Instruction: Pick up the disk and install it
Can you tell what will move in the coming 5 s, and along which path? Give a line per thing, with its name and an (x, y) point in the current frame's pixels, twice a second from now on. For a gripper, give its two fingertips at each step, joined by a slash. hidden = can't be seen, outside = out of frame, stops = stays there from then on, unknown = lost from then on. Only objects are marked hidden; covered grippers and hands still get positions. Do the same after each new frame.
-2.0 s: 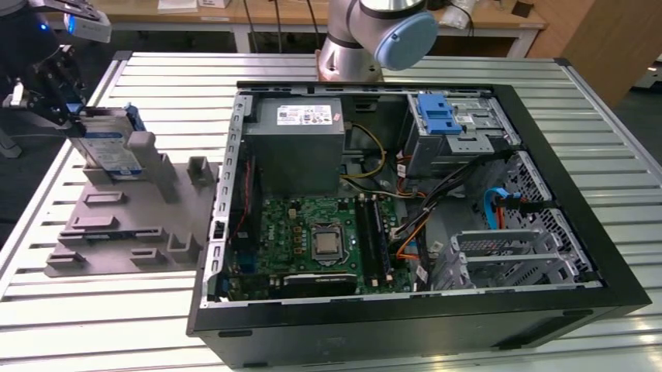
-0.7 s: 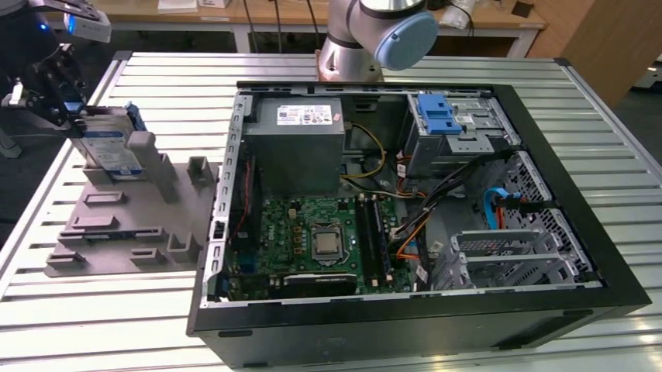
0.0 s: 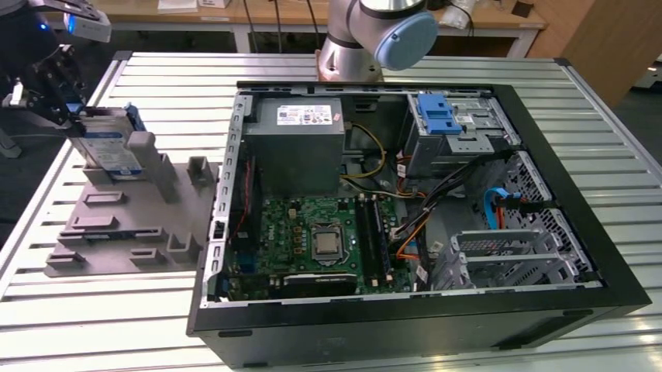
gripper: (80, 124)/(71, 139) (79, 125)/(72, 138) (79, 125)/(71, 138) (78, 123)/(70, 136) (76, 121)/(69, 134) (75, 119)/(67, 132) (74, 118)/(67, 131) (74, 118)/(66, 131) (73, 116)/(65, 129) stops

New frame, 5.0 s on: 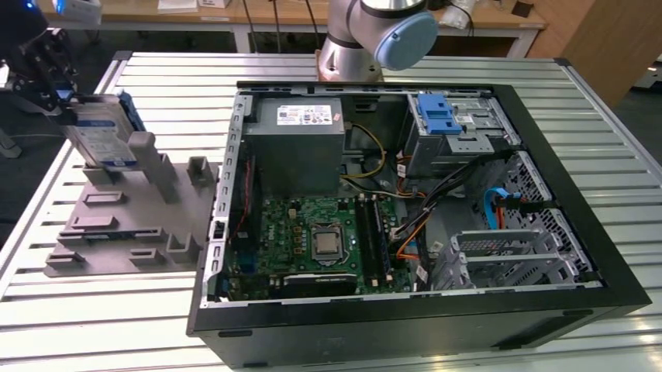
hard drive in blue caddy: (104, 131) (103, 130) (103, 129) (102, 128) (101, 126) (101, 125) (100, 124) (99, 123) stops
gripper: (71, 113)/(63, 126) (70, 111)/(61, 124) (68, 109)/(60, 122) (67, 108)/(59, 121) (66, 106)/(58, 119) (65, 104)/(57, 117) (64, 103)/(56, 116) (64, 102)/(55, 115) (63, 101)/(54, 114) stops

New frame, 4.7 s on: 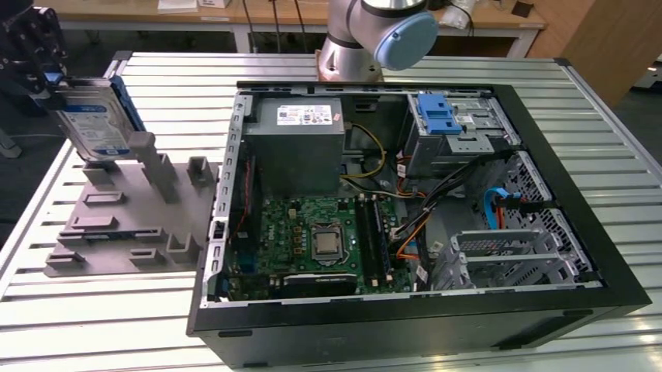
gripper: (61, 98)/(52, 111) (60, 97)/(51, 109) (59, 95)/(50, 108) (58, 94)/(49, 107) (57, 92)/(48, 105) (56, 91)/(47, 104) stops

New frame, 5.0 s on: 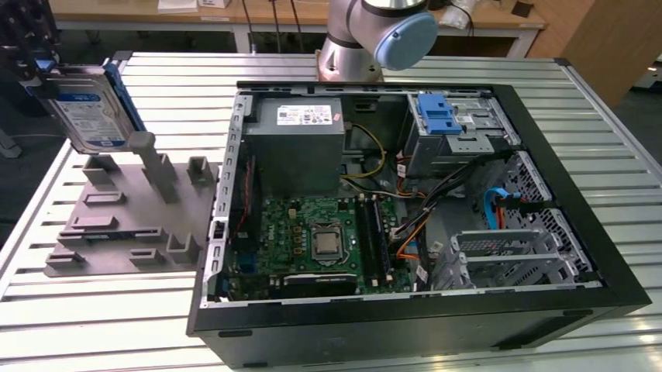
gripper: (53, 87)/(44, 99) (53, 86)/(44, 99) (52, 84)/(42, 97) (51, 83)/(42, 96) (50, 82)/(41, 94) (49, 80)/(40, 93) (49, 79)/(39, 92) (48, 78)/(38, 91) stops

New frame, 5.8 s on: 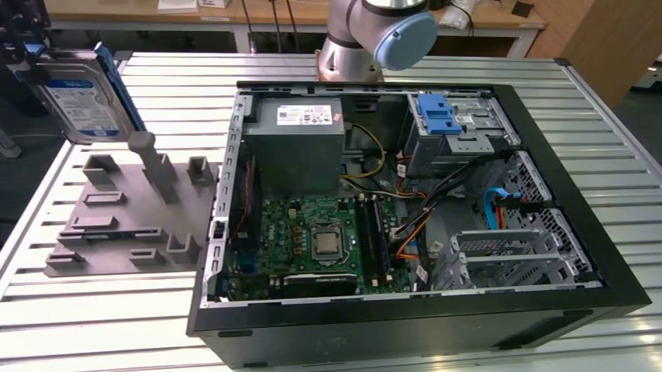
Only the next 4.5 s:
hard drive in blue caddy: (85, 97) (84, 95) (83, 94) (82, 92) (82, 91) (80, 89) (79, 87) (79, 85) stops
gripper: (44, 72)/(34, 85) (43, 71)/(33, 84) (42, 69)/(32, 82) (41, 68)/(31, 81) (40, 66)/(30, 79) (39, 64)/(28, 77) (37, 61)/(26, 74) (35, 58)/(24, 71) (33, 55)/(22, 68) (31, 52)/(20, 65)

